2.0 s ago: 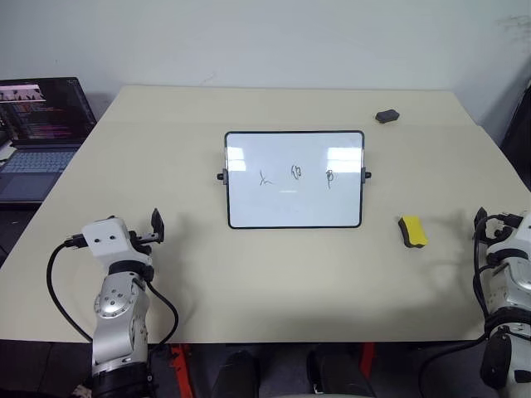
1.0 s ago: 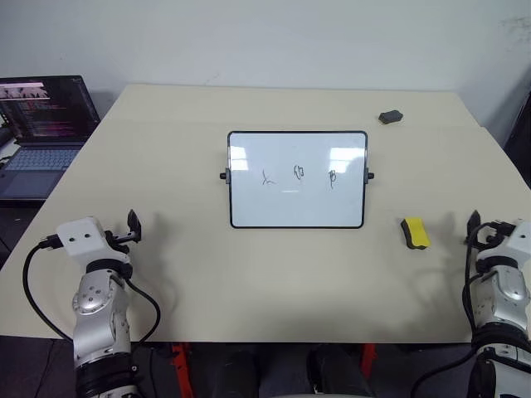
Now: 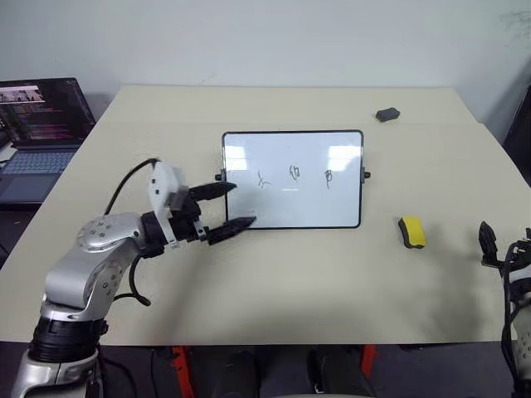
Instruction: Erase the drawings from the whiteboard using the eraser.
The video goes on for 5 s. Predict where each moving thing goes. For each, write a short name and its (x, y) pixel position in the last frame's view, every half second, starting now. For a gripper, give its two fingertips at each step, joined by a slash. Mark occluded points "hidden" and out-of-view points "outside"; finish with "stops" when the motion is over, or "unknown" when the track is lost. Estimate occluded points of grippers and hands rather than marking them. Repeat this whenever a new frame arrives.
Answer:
left gripper: (237, 186)/(256, 218) (278, 221)/(277, 265) (294, 226)/(288, 273) (319, 216)/(316, 262) (332, 211)/(331, 253) (344, 207)/(346, 245) (289, 174)/(311, 209) (236, 188)/(254, 221) (243, 208)/(243, 248) (277, 195)/(278, 235) (329, 205)/(324, 244)
right gripper: (483, 221)/(528, 228) (455, 226)/(495, 231) (412, 217)/(448, 216) (410, 214)/(446, 212) (414, 221)/(452, 222) (419, 228)/(457, 232) (432, 211)/(471, 216) (445, 197)/(484, 204) (451, 207)/(490, 214) (449, 207)/(489, 214) (434, 221)/(471, 227)

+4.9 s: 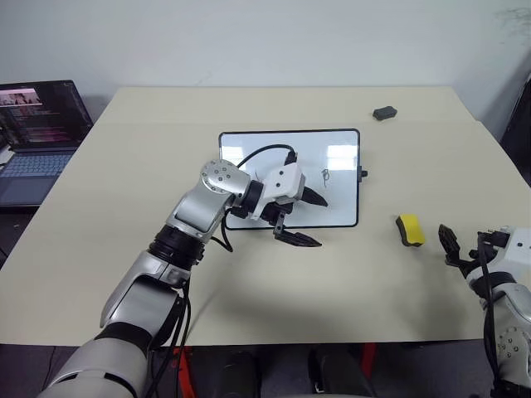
yellow and black eraser: (413, 232) (413, 232) (413, 232) (413, 232) (413, 232) (412, 229) (402, 182) (350, 164) (338, 170) (338, 168) (338, 165)
left gripper: (329, 206)/(322, 245) (329, 201)/(334, 240) (331, 200)/(338, 239) (332, 199)/(341, 238) (330, 201)/(340, 240) (310, 200)/(324, 235) (280, 187)/(300, 217) (259, 185)/(280, 215) (267, 189)/(288, 220) (261, 194)/(281, 223) (254, 198)/(275, 227)
right gripper: (441, 224)/(479, 231) (409, 210)/(442, 211) (403, 217)/(435, 211) (397, 221)/(428, 210) (400, 221)/(421, 218) (397, 218)/(417, 214) (384, 172)/(406, 165) (332, 154)/(350, 146) (323, 164)/(339, 156) (323, 161)/(338, 152) (323, 157)/(337, 149)

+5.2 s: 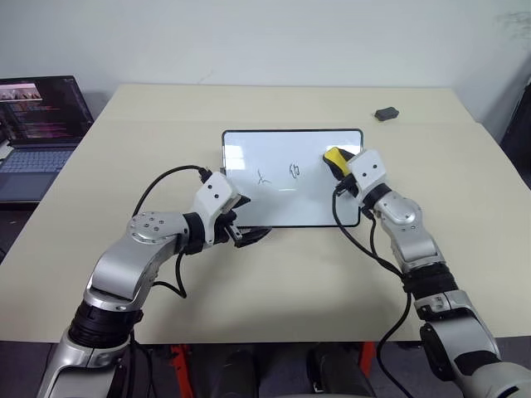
yellow and black eraser: (338, 164) (337, 169) (351, 174) (355, 211) (344, 192) (328, 168) (312, 161) (300, 178) (307, 148) (299, 176) (309, 192)
left gripper: (251, 200)/(272, 228) (246, 190)/(271, 214) (230, 188)/(258, 210) (223, 186)/(253, 205) (225, 184)/(255, 205) (229, 183)/(259, 205) (241, 192)/(265, 216) (244, 196)/(267, 222) (243, 198)/(266, 223) (245, 199)/(268, 226) (239, 198)/(264, 221)
right gripper: (323, 156)/(337, 148) (320, 161)/(336, 153) (332, 165)/(350, 157) (335, 201)/(352, 193) (324, 183)/(341, 174) (309, 161)/(325, 151) (297, 158)/(309, 147) (283, 177)/(294, 165) (290, 145)/(302, 132) (284, 176)/(292, 163) (292, 190)/(302, 178)

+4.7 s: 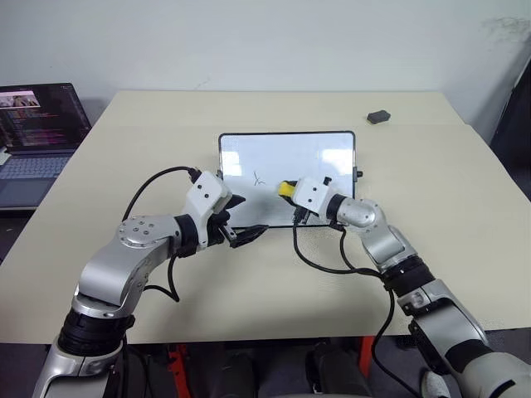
yellow and black eraser: (294, 193) (319, 192) (335, 218) (334, 219) (297, 176) (270, 164) (259, 188) (258, 173) (260, 170) (259, 185) (264, 169)
left gripper: (246, 199)/(269, 226) (233, 197)/(261, 218) (211, 197)/(243, 214) (199, 192)/(231, 210) (205, 189)/(234, 212) (214, 189)/(240, 211) (207, 195)/(233, 214) (200, 200)/(227, 219) (202, 201)/(228, 221) (205, 202)/(230, 222) (208, 202)/(233, 223)
right gripper: (280, 194)/(285, 181) (300, 188)/(313, 176) (315, 210)/(331, 200) (314, 210)/(331, 201) (279, 172)/(290, 159) (255, 164)/(263, 149) (246, 190)/(251, 175) (246, 174)/(252, 159) (247, 171)/(253, 156) (247, 187)/(252, 172) (251, 170)/(258, 155)

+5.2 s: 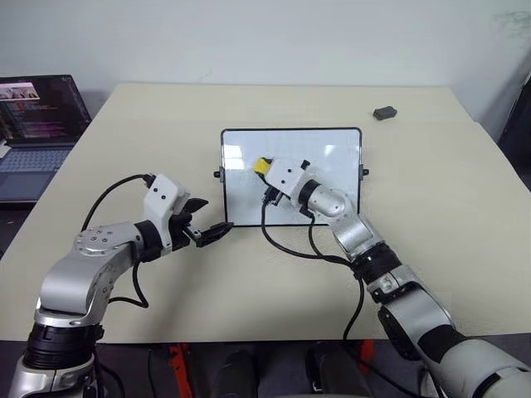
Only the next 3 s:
yellow and black eraser: (268, 171) (363, 197) (392, 210) (411, 225) (419, 231) stops
left gripper: (209, 201)/(234, 223) (261, 206)/(278, 242) (295, 214)/(303, 256) (320, 221)/(323, 265) (330, 224)/(332, 269) (292, 211)/(306, 244) (238, 188)/(267, 207)
right gripper: (255, 172)/(261, 157) (347, 188)/(364, 181) (377, 201)/(396, 194) (397, 214)/(417, 209) (402, 221)/(428, 215) (398, 220)/(437, 214) (398, 216)/(442, 211)

